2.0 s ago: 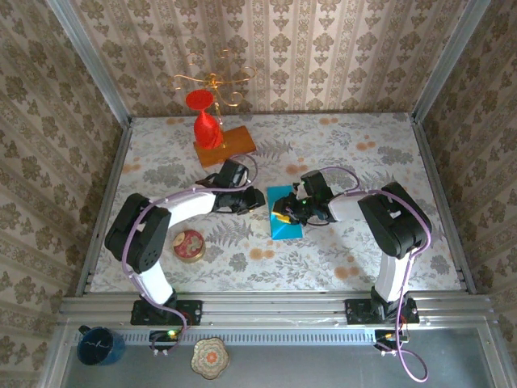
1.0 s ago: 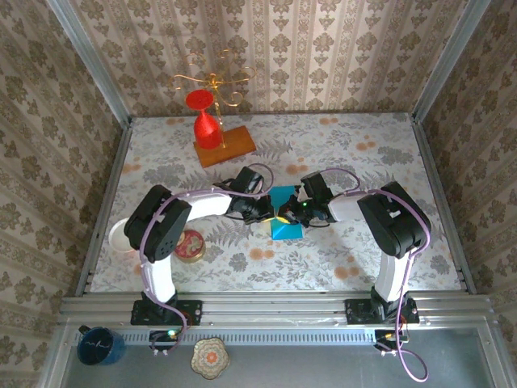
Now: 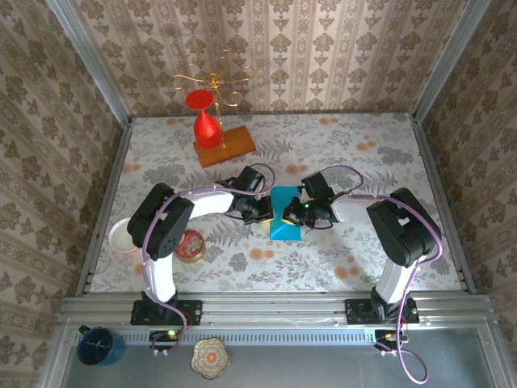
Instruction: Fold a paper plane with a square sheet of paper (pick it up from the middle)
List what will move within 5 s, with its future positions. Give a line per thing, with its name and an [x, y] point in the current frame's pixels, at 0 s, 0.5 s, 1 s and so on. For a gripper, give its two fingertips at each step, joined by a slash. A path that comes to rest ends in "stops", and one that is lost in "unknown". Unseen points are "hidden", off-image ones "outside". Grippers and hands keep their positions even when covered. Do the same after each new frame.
robot's left gripper: [271, 218]/[272, 218] [273, 214]/[273, 214] [277, 229]/[280, 229] [275, 233]/[277, 233] [273, 234]/[275, 233] [272, 234]/[273, 234] [271, 234]/[272, 233] stops

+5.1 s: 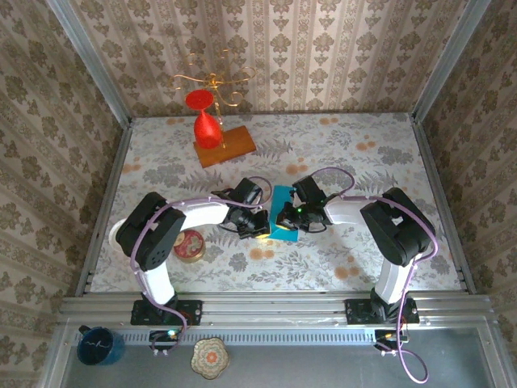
robot's left gripper: [267, 234]/[268, 234] [271, 230]/[271, 229] [270, 232]/[270, 232] [269, 233]/[270, 232] [275, 222]/[275, 222] [272, 230]/[272, 230] [272, 229]/[273, 229] [276, 213]/[280, 211] stops
robot's right gripper: [279, 223]/[280, 223] [279, 223]/[280, 223] [282, 222]/[282, 222] [306, 205]/[306, 206] [290, 217]/[290, 217] [287, 218]/[287, 219] [304, 207]/[306, 208] [296, 215]/[304, 221] [290, 218]/[295, 223] [287, 215]/[291, 219] [280, 216]/[282, 218]

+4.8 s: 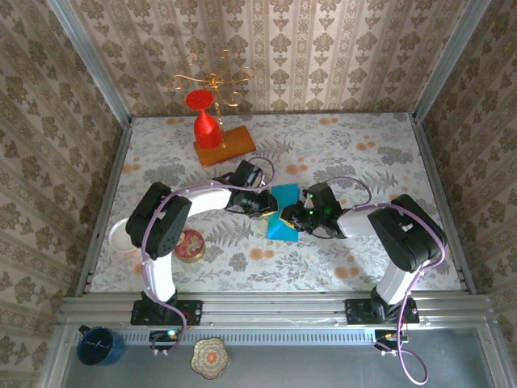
blue folded paper: [284, 213] [282, 207] [275, 186] [268, 175] [267, 175] [268, 172] [260, 175] [256, 175] [257, 199] [258, 205] [258, 205]
robot's left gripper: [273, 211]/[277, 210] [265, 211]/[270, 209] [243, 196]/[255, 188] [251, 192]/[260, 184] [256, 189]/[260, 185] [258, 189]/[259, 188] [252, 192]/[253, 191] [244, 188]/[245, 189] [251, 208]/[255, 211] [253, 213]/[267, 214] [219, 221]/[235, 214]
robot's right gripper: [281, 216]/[284, 219] [281, 215]/[281, 215] [272, 187]/[272, 187] [266, 177]/[266, 177] [265, 178]/[265, 179] [267, 177]/[267, 178] [283, 178]/[289, 185] [314, 181]/[326, 188] [338, 190]/[350, 199] [328, 196]/[340, 205] [256, 213]/[263, 215]

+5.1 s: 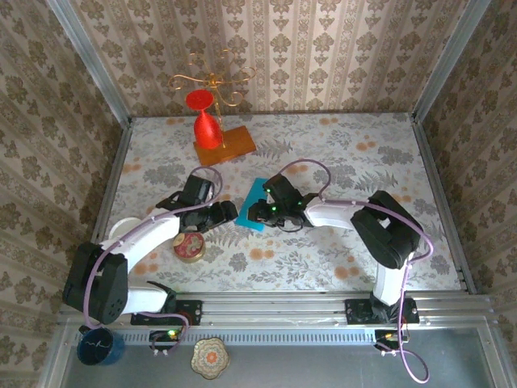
blue folded paper: [258, 205] [265, 209] [272, 213] [275, 215] [275, 215] [276, 214] [276, 213] [275, 212] [273, 209] [267, 206] [265, 205]
robot's left gripper: [218, 222]/[234, 214] [221, 224]/[237, 216] [233, 225]/[249, 218] [247, 236]/[260, 230] [254, 236]/[262, 232] [259, 227]/[266, 223] [262, 221]/[266, 219] [266, 214]/[267, 214] [260, 209]/[260, 209] [255, 207]/[255, 206] [255, 207]/[255, 207]
robot's right gripper: [251, 215]/[257, 217] [260, 225]/[265, 226] [272, 225]/[278, 226] [280, 223]/[285, 225] [281, 223]/[285, 225] [282, 223]/[286, 225] [283, 222]/[287, 224] [283, 222]/[287, 224] [277, 211]/[287, 210] [259, 230]/[272, 217] [261, 230]/[269, 218]

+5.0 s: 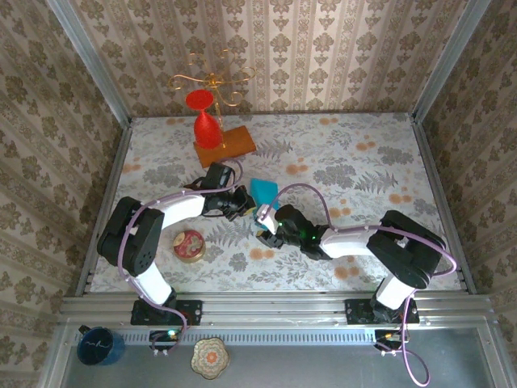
blue folded paper: [265, 205] [264, 203] [263, 200] [261, 201] [264, 213] [266, 219] [269, 219] stops
robot's left gripper: [255, 207]/[255, 207] [255, 207]/[255, 207] [255, 207]/[255, 207] [250, 210]/[255, 206] [253, 207]/[258, 204] [264, 213]/[267, 212] [264, 216]/[266, 215] [265, 216]/[266, 215] [265, 216]/[266, 216] [265, 216]/[266, 216] [264, 213]/[268, 212]
robot's right gripper: [260, 230]/[269, 218] [263, 227]/[270, 217] [260, 223]/[265, 215] [263, 222]/[263, 222] [269, 237]/[269, 237] [272, 236]/[272, 236] [277, 229]/[278, 228] stops

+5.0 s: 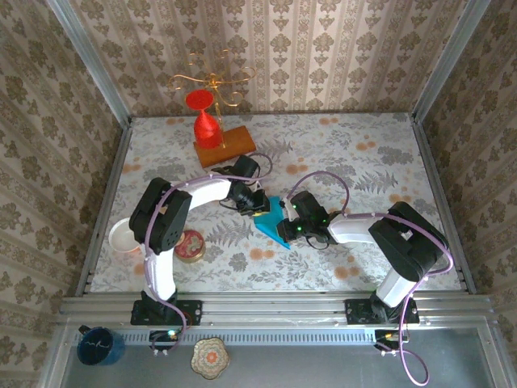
robot's left gripper: [264, 213]/[268, 211] [265, 213]/[267, 212] [265, 213]/[266, 212] [265, 212]/[267, 211] [262, 213]/[266, 212] [268, 223]/[270, 222] [267, 225]/[268, 225] [266, 227]/[267, 227] stops
robot's right gripper: [280, 228]/[280, 228] [280, 227]/[281, 227] [281, 226]/[281, 225] [281, 227]/[282, 227] [281, 226]/[281, 226] [280, 226]/[280, 226] [280, 225]/[280, 225] [280, 225]/[280, 225] [279, 225]/[280, 225] [286, 220]/[295, 220] [276, 230]/[277, 230]

